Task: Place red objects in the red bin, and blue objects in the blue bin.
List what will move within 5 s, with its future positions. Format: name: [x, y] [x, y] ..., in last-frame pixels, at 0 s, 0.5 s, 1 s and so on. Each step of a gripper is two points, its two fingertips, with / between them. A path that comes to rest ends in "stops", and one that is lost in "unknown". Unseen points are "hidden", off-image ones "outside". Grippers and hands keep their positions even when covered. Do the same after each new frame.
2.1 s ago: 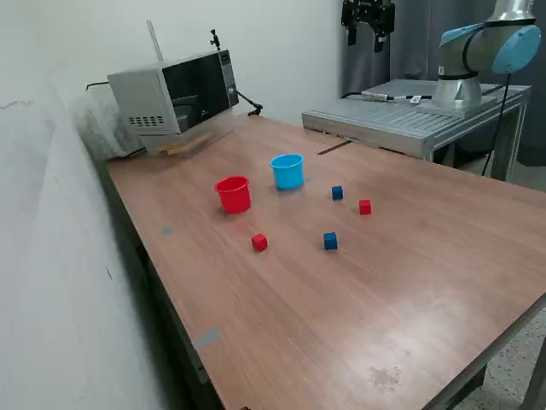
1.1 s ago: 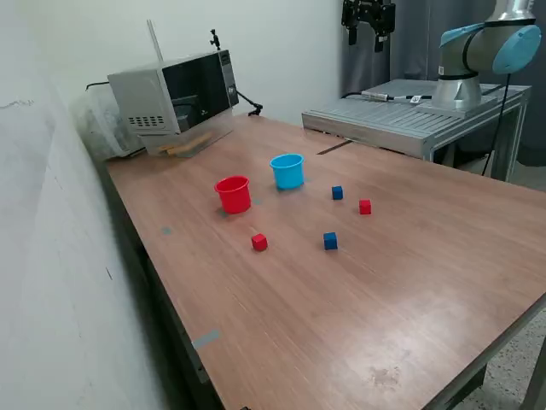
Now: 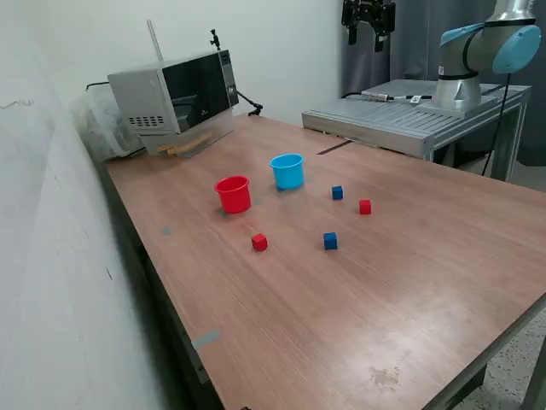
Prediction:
gripper: [353, 44]/[378, 51] [353, 44]/[378, 51] [353, 44]/[378, 51] [353, 44]/[378, 51] [352, 44]/[377, 50] [350, 57]/[376, 60] [359, 118]/[386, 121] [352, 151]/[366, 160] [341, 165]/[348, 177] [340, 179]/[347, 193] [337, 185]/[343, 200]

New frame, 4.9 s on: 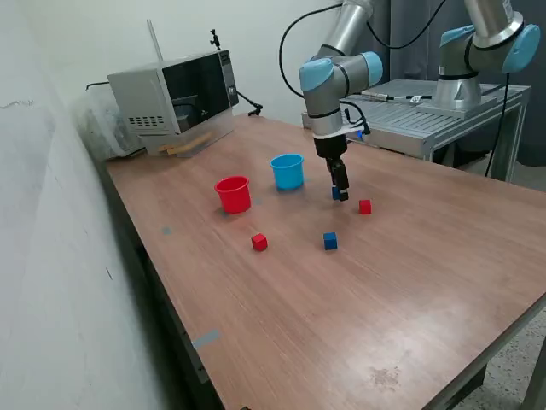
blue cube: [337, 193] [330, 186] [323, 180] [315, 171] [304, 160] [293, 148] hidden hidden hidden hidden hidden
gripper: [337, 185]/[344, 199] [333, 185]/[340, 200] [330, 192]/[330, 192] [305, 166]/[305, 166] [285, 141]/[285, 141] [288, 144]/[288, 144] [280, 140]/[282, 149] [300, 144]/[316, 158] [355, 154]/[392, 164] [372, 170]/[421, 173] [365, 196]/[411, 192]

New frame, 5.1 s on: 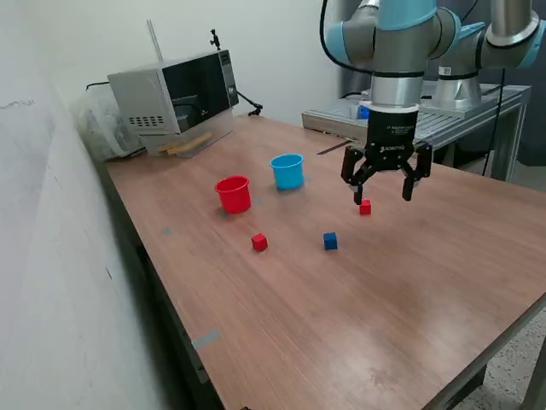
blue cube: [330, 241] [330, 241] [330, 241] [331, 241] [332, 237] [326, 219] [320, 201] [316, 167] [292, 145] [278, 143] [278, 143]
gripper: [361, 202]/[407, 198] [331, 226]/[375, 221] [310, 232]/[351, 227] [312, 235]/[352, 230] [335, 241]/[335, 241] [326, 234]/[326, 234] [321, 201]/[321, 201] [324, 161]/[324, 161] [294, 145]/[294, 145] [278, 144]/[278, 144] [278, 144]/[278, 144]

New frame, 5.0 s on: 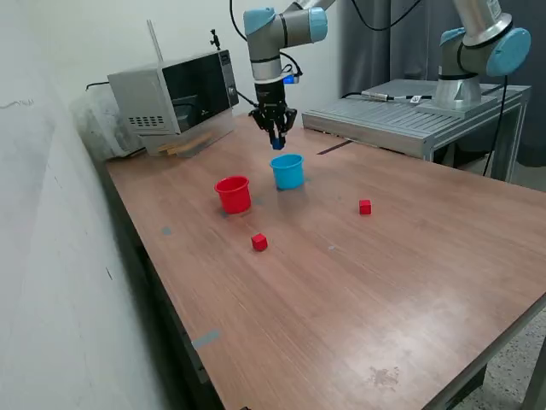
gripper: [278, 144]/[278, 144] [272, 140]/[288, 142] [285, 138]/[314, 139] [326, 144]/[363, 141] [354, 150]/[394, 144] [363, 173]/[402, 166] [368, 200]/[406, 192] [358, 206]/[396, 199] [348, 205]/[385, 199] stops

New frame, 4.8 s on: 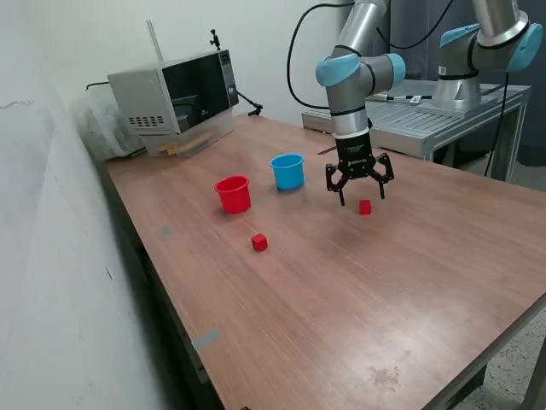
red cube: [365, 207] [365, 207] [356, 204] [317, 190] [278, 176] [255, 170] [242, 169] [231, 168] hidden hidden hidden
gripper: [345, 204]/[382, 198] [364, 206]/[364, 206] [356, 202]/[356, 202] [317, 178]/[317, 178] [278, 169]/[278, 169] [244, 164]/[244, 164] [234, 164]/[234, 164] [231, 168]/[231, 168] [224, 162]/[246, 173] [258, 179]/[284, 189] [279, 191]/[305, 202]

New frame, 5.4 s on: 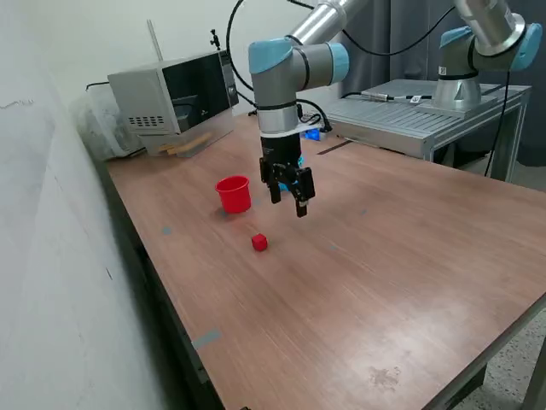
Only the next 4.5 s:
red cube: [259, 243] [259, 243] [259, 243] [259, 243] [259, 243] [258, 243] [252, 232] [242, 214] [231, 184] [227, 164]
gripper: [278, 203]/[302, 216] [271, 219]/[295, 234] [262, 222]/[283, 238] [254, 223]/[274, 239] [250, 226]/[270, 243] [259, 242]/[259, 242] [255, 241]/[255, 241] [244, 221]/[244, 221] [228, 183]/[228, 183] [227, 163]/[227, 163]

